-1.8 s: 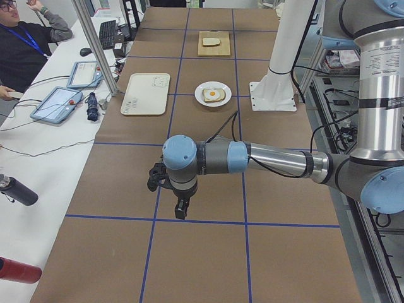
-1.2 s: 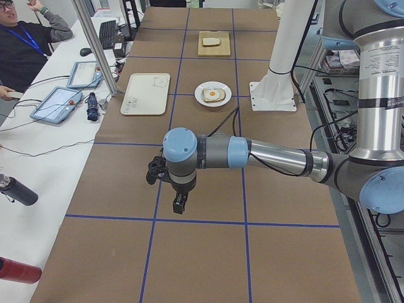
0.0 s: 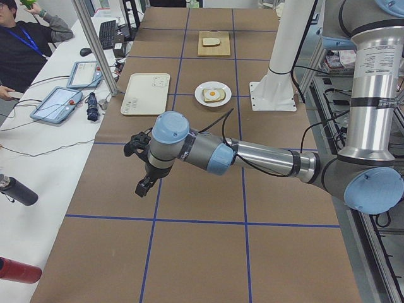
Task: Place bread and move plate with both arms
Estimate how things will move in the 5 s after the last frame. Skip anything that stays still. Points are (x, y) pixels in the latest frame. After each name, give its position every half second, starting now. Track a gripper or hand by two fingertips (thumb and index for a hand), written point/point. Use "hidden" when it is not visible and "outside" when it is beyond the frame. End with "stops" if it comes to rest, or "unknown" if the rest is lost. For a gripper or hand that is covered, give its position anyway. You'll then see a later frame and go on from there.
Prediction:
robot's left gripper: (144, 193)/(160, 175) (144, 186)/(160, 169) stops
robot's right gripper: (199, 2)/outside (199, 5)/(197, 2) (203, 18)/(203, 14) (209, 32)/(209, 28) (212, 37)/(212, 35) (213, 40)/(213, 38) (213, 41)/(213, 39) (213, 41)/(213, 40) (213, 40)/(213, 40) (213, 33)/(213, 33) (207, 30)/(207, 30)

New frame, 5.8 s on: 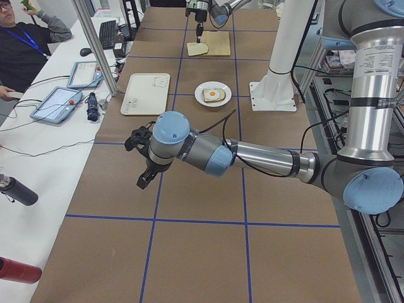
plain bread slice: (198, 49) (203, 70) (213, 87) (214, 92) stops
hand on the left: (15, 90)/(14, 98) (15, 90)/(14, 97) (4, 78)/(5, 84) outside outside outside outside outside outside outside outside
robot's left gripper: (145, 184)/(161, 166) (149, 189)/(163, 170) (152, 192)/(166, 173) (152, 193)/(166, 174) (152, 193)/(166, 174) (152, 193)/(166, 173) (153, 177)/(168, 159) (161, 152)/(171, 134) (173, 130)/(179, 113) (189, 117)/(191, 101) (198, 115)/(201, 100)
robot's right gripper: (199, 43)/(199, 43) (203, 64)/(203, 64) (215, 82)/(215, 82) (215, 86)/(215, 86) (213, 85)/(213, 85) (206, 76)/(203, 76) (188, 57)/(188, 55) (184, 38)/(184, 34) (194, 16)/(192, 11) (207, 4)/outside (210, 2)/outside

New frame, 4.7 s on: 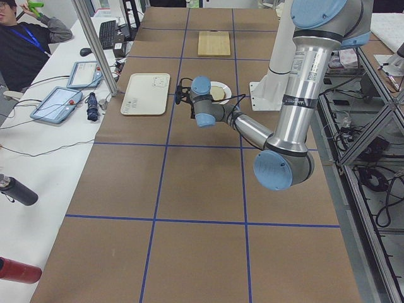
plain bread slice: (213, 93) (213, 93) (213, 93) (213, 91) (215, 89) (216, 86) (215, 85) (215, 83) (207, 79) (192, 73) (172, 77)
white round plate: (213, 94) (213, 94) (213, 94) (213, 93) (214, 91) (214, 88) (212, 88) (210, 88) (202, 86) (188, 83) (170, 85)
bread slice with fried egg: (213, 95) (213, 95) (213, 95) (214, 94) (214, 92) (215, 90) (213, 89) (211, 89) (203, 86) (189, 83) (171, 86)
green-handled reacher tool: (27, 13) (26, 13) (26, 14) (26, 15) (25, 15) (25, 16) (24, 16) (24, 16) (24, 16) (24, 18) (24, 24)
hand on the left: outside outside (4, 34)/(4, 41) (6, 49)/(5, 56) (9, 78)/(8, 86) (13, 107)/(11, 114) stops
hand on the right: (21, 7)/(27, 4) (21, 8)/(26, 5) (20, 8)/(26, 5) (20, 9)/(26, 6) (20, 10)/(26, 6) (20, 10)/(25, 6) (19, 11)/(25, 7) (19, 11)/(24, 8) (19, 11)/(24, 8) (19, 13)/(24, 10) (21, 23)/(22, 22)
robot's left gripper: (193, 115)/(195, 100) (203, 113)/(205, 99) (214, 109)/(215, 100) (216, 110)/(217, 104) (218, 109)/(219, 102) (221, 102)/(221, 99) (221, 102)/(221, 101) (221, 97)/(220, 97) (215, 90)/(215, 89) (202, 84)/(201, 83) (175, 84)/(175, 84)

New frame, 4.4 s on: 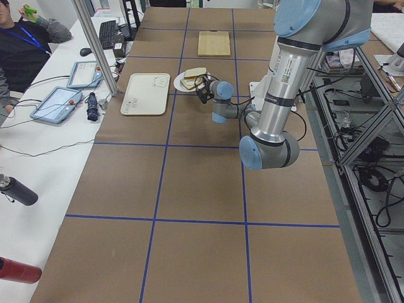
plain bread slice: (195, 73) (176, 76) (156, 80) (142, 83) stops
white round plate: (191, 82) (173, 85) (155, 88) (142, 90) (144, 91) stops
bread slice with fried egg: (192, 83) (174, 85) (156, 88) (142, 91) (143, 92) stops
green-handled reacher tool: (24, 16) (24, 23) (24, 29) (24, 35) (26, 37) (28, 39) (25, 34) stops
hand on the right: (19, 11)/(24, 8) (21, 21)/(22, 20) (23, 31)/(21, 32) (25, 39)/(20, 43) (27, 42)/(22, 47) (29, 45)/(24, 50) (25, 41)/(20, 45) (24, 38)/(19, 42) (24, 35)/(18, 40) (22, 34)/(17, 38) (20, 32)/(15, 35)
robot's left gripper: (205, 85)/(204, 84) (180, 83)/(179, 83) (160, 88)/(160, 88) (160, 89)/(159, 88) (168, 89)/(160, 80) (182, 85)/(175, 72) (192, 86)/(191, 71) (185, 102)/(192, 91) (167, 125)/(178, 117) (157, 175)/(168, 161) (167, 206)/(175, 187)

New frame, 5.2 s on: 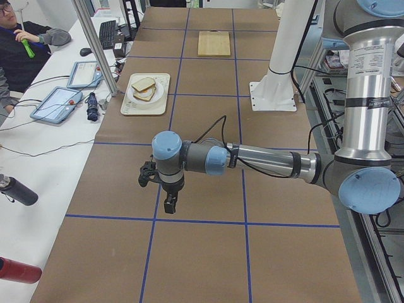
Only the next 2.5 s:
hand on the right: (20, 31)/(14, 33) (20, 32)/(15, 36) (21, 34)/(15, 37) (20, 34)/(16, 39) stops
robot's left gripper: (173, 211)/(179, 190) (179, 215)/(184, 192) (182, 215)/(187, 193) (189, 219)/(192, 197) (193, 221)/(196, 198) (195, 222)/(198, 199)

